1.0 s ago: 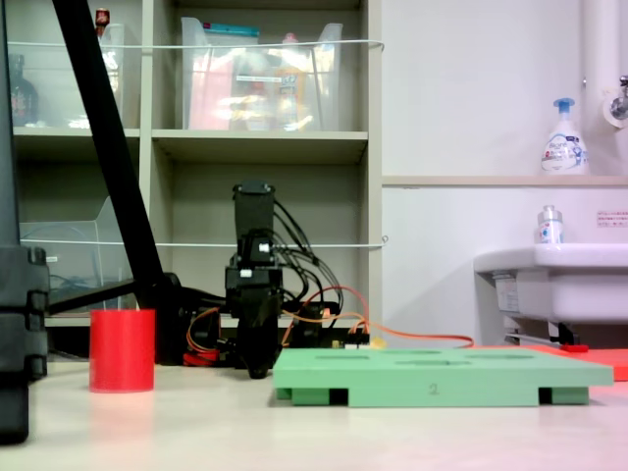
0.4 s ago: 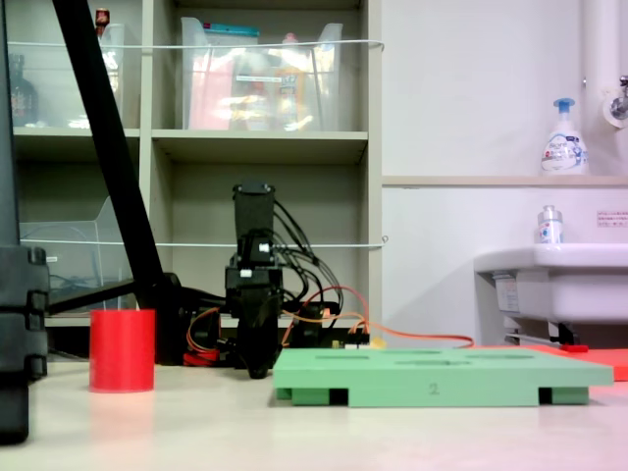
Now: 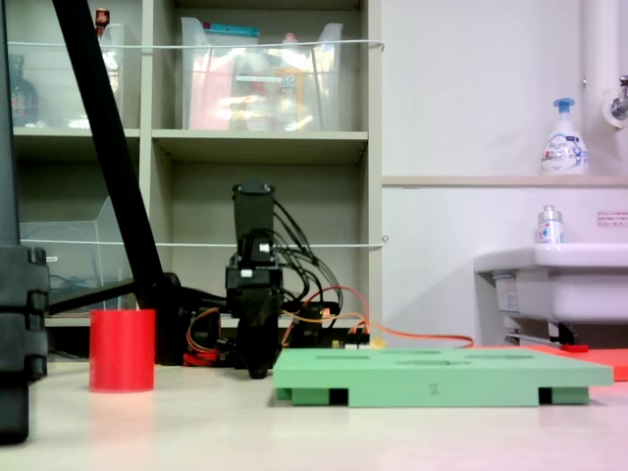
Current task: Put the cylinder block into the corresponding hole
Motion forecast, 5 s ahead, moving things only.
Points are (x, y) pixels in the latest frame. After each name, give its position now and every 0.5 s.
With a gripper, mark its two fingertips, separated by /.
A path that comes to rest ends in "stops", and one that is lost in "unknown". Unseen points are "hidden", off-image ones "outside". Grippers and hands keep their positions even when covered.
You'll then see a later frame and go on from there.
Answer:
red cylinder block: (122, 350) (122, 350) (122, 350) (122, 350) (116, 351) (111, 351) (135, 325) (204, 259) (339, 235) (396, 303) (412, 320)
black robot gripper: (258, 377)/(258, 372) (238, 316)/(235, 309) (167, 303)/(162, 294) (134, 292)/(128, 287) (129, 307)/(109, 301) (124, 322)/(91, 316) (153, 304)/(105, 301) (233, 238)/(165, 243) (378, 217)/(305, 220) (433, 287)/(375, 285) (448, 306)/(397, 302)

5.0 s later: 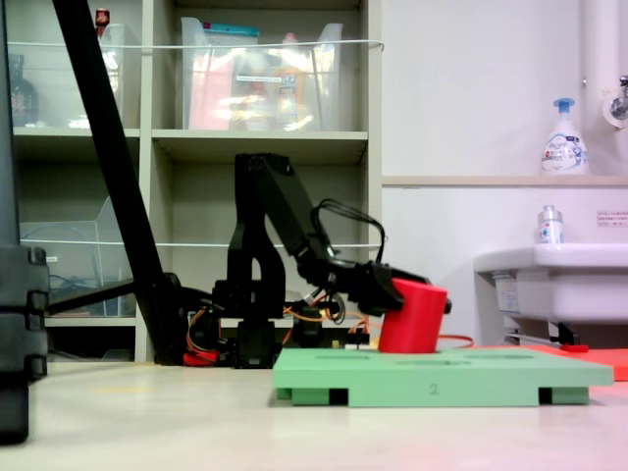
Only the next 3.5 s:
red cylinder block: (412, 320) (416, 334) (413, 344) stops
black robot gripper: (448, 306)/(397, 302) (452, 322)/(401, 319) (445, 332)/(390, 324) (412, 222)/(387, 221) (315, 265)/(311, 262) (259, 358)/(258, 352) (257, 377)/(257, 372) (257, 377)/(257, 372)

